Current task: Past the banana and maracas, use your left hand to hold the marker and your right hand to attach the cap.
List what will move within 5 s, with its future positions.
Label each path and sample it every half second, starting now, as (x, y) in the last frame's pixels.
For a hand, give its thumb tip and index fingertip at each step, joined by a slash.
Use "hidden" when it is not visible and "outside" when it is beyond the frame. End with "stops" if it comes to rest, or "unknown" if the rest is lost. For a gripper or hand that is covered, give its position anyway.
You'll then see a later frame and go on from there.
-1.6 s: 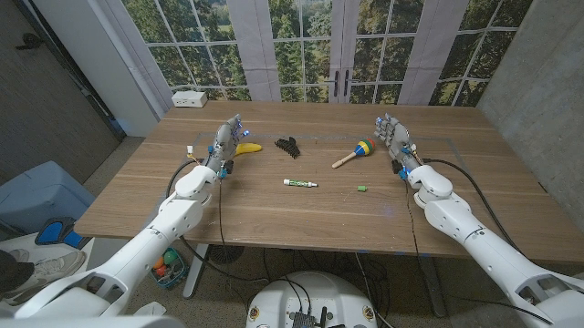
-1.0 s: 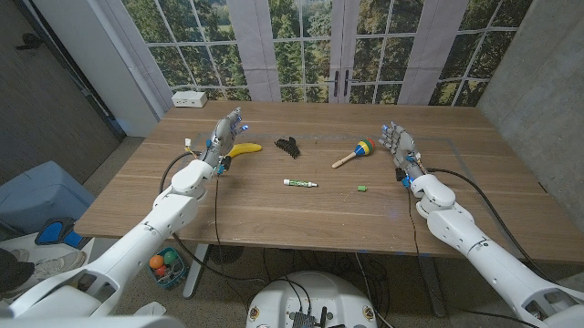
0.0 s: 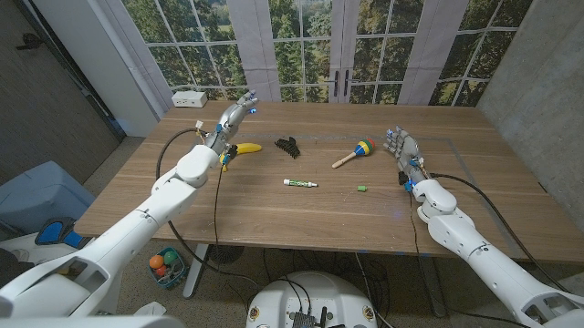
left hand: (255, 110)/(255, 91) (266, 109)/(263, 92) (276, 108)/(272, 93) (285, 113)/(283, 95) (293, 119)/(295, 101) (300, 128)/(304, 111) (302, 139)/(307, 119) (299, 150)/(310, 129) (296, 158)/(309, 139) (291, 162)/(306, 144) (289, 166)/(305, 147)
right hand: (384, 146)/(389, 131) (387, 147)/(392, 133) (390, 148)/(395, 134) (391, 149)/(398, 136) (394, 151)/(401, 138) (396, 154)/(402, 140) (398, 156)/(406, 144) (401, 158)/(409, 146) stops

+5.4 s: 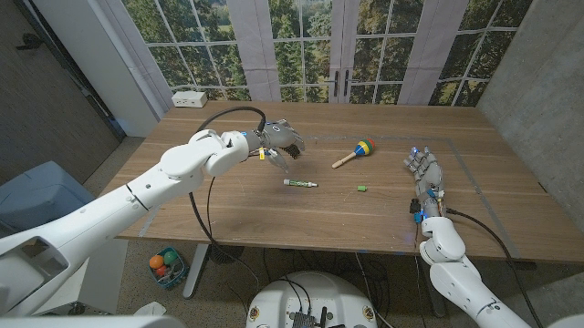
left hand: (287, 171)/(304, 150) (289, 176)/(303, 155) (291, 178)/(302, 162) (292, 181)/(303, 168) (294, 185)/(303, 173) (294, 187)/(303, 176) (295, 190)/(302, 179) (296, 185)/(303, 179) stops

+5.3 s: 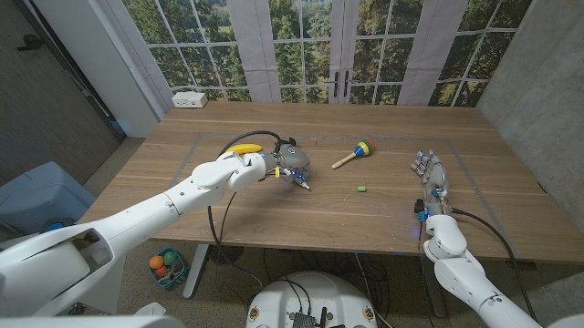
green and white marker: (298, 179) (292, 175) (286, 170) (283, 164) (282, 154) (281, 145) (279, 139) stops
left hand: (293, 181)/(305, 179) (287, 177)/(298, 174) (282, 173)/(292, 170) (278, 167)/(288, 164) (278, 158)/(287, 154) (279, 149)/(286, 144) (278, 144)/(285, 140) stops
right hand: (412, 165)/(419, 153) (412, 165)/(419, 153) (413, 166)/(419, 153) (413, 166)/(417, 153) (413, 167)/(414, 154) (413, 169)/(410, 156) (408, 167)/(406, 159) (400, 167)/(403, 161) (390, 171)/(396, 163) (382, 176)/(388, 166) (375, 181)/(380, 170)

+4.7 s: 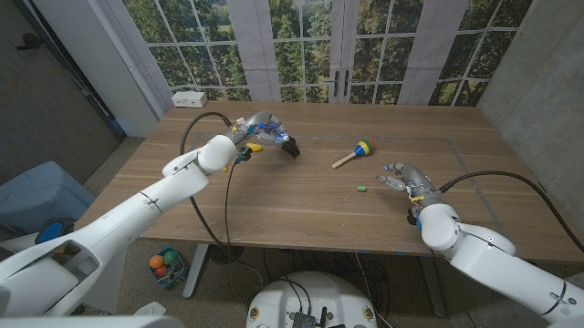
green marker cap: (362, 189) (362, 189) (362, 189) (362, 189) (362, 188) (362, 187) (360, 185) (359, 183) (361, 182) (367, 170) (369, 162)
right hand: (380, 178)/(384, 168) (372, 183)/(377, 171) (366, 189)/(371, 175) (363, 191)/(367, 178) (361, 192)/(365, 180) (361, 191)/(364, 181) (359, 189)/(362, 181) (359, 188)/(362, 181) (360, 186)/(365, 179) (368, 174)/(371, 168) (370, 166)/(372, 159)

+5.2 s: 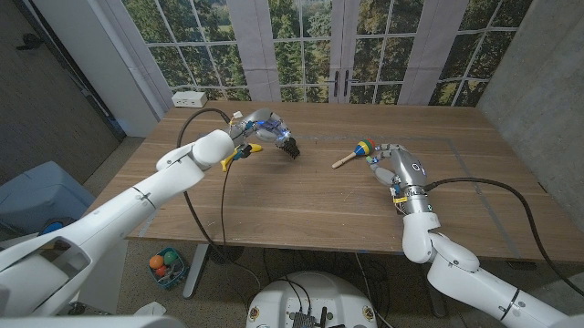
green and white marker: (281, 133) (285, 133) (289, 133) (293, 133) (295, 133) (297, 133) (299, 133) (301, 133) stops
green marker cap: (370, 159) (367, 154) (359, 149) (351, 144) (342, 141) (334, 138) (327, 137) (320, 136) (314, 136) stops
left hand: (281, 140)/(287, 134) (285, 139)/(291, 133) (289, 141)/(295, 133) (294, 142)/(299, 133) (295, 141)/(301, 133) (296, 140)/(303, 132) (297, 140)/(305, 132) stops
right hand: (370, 163)/(372, 156) (368, 159)/(370, 150) (360, 154)/(362, 145) (353, 149)/(355, 140) (344, 145)/(346, 137) (335, 142)/(338, 135) (329, 141)/(331, 133) (323, 140)/(324, 132) (317, 139)/(318, 131) stops

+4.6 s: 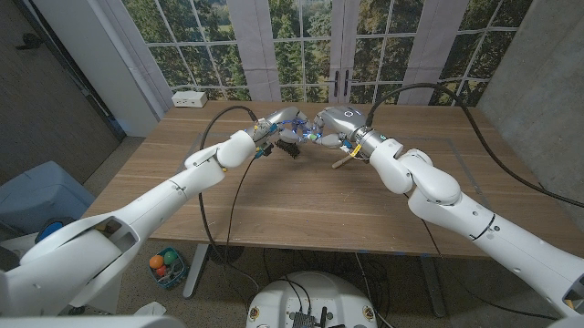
green and white marker: (302, 133) (304, 136) (306, 134) (308, 131) (308, 131) (309, 130) (310, 129) (313, 129) (317, 130) (323, 134) (325, 136)
green marker cap: (312, 137) (310, 138) (311, 134) (312, 129) (311, 127) (310, 123) (310, 118) (312, 117) (317, 117) (323, 119) (326, 121)
left hand: (300, 140)/(308, 132) (300, 143)/(308, 134) (301, 140)/(309, 132) (303, 136)/(309, 128) (304, 135)/(310, 128) (304, 134)/(311, 126) (305, 132)/(312, 125) (308, 131)/(316, 125) (313, 130)/(320, 127) (318, 132)/(326, 131) (320, 133)/(329, 133)
right hand: (315, 140)/(316, 132) (314, 140)/(315, 131) (314, 138)/(314, 128) (313, 134)/(314, 123) (314, 133)/(317, 114) (313, 125)/(318, 109) (313, 109)/(316, 105) (315, 102)/(316, 96) (312, 102)/(313, 95) (310, 100)/(312, 93) (307, 105)/(311, 97)

